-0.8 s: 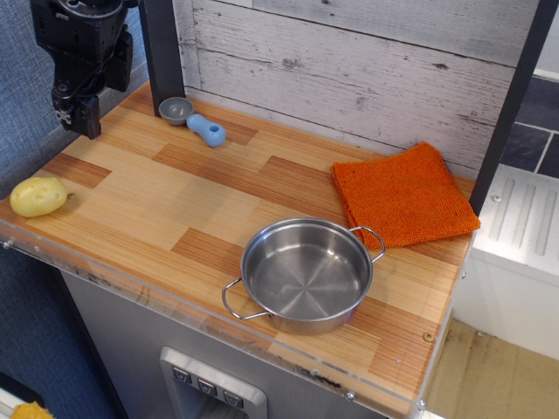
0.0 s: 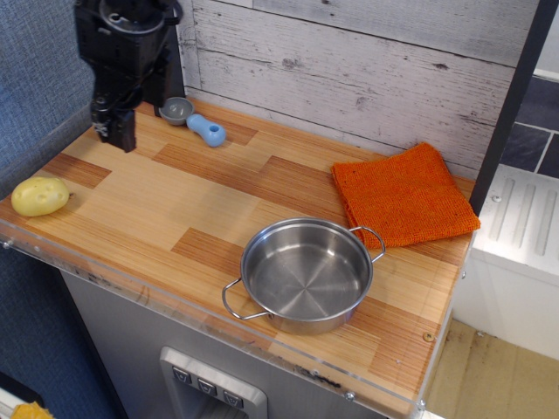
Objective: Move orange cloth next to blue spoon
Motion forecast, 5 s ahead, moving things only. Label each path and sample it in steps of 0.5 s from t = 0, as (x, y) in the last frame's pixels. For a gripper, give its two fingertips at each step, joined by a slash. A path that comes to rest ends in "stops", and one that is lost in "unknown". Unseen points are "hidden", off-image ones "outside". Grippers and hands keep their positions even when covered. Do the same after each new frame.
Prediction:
orange cloth: (404, 197) (404, 197) (404, 197) (404, 197) (404, 197) (404, 196) (404, 196) (371, 184) (321, 168) (296, 162) (290, 161)
black gripper: (128, 150)/(156, 105) (208, 157)/(241, 116) (302, 155)/(348, 124) (328, 179)/(386, 163) (351, 195)/(409, 183) (373, 211)/(431, 204) (376, 214)/(435, 208) (344, 202)/(399, 192) (297, 182)/(347, 169) (271, 173)/(320, 160) (265, 172)/(314, 159)

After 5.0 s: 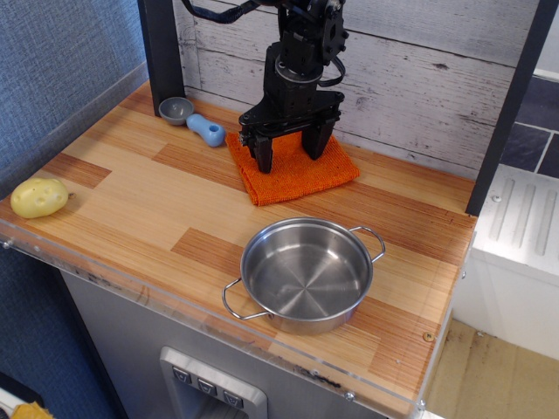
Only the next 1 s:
black gripper: (265, 172)/(314, 159) (258, 132)/(313, 115) (251, 91)/(311, 70)

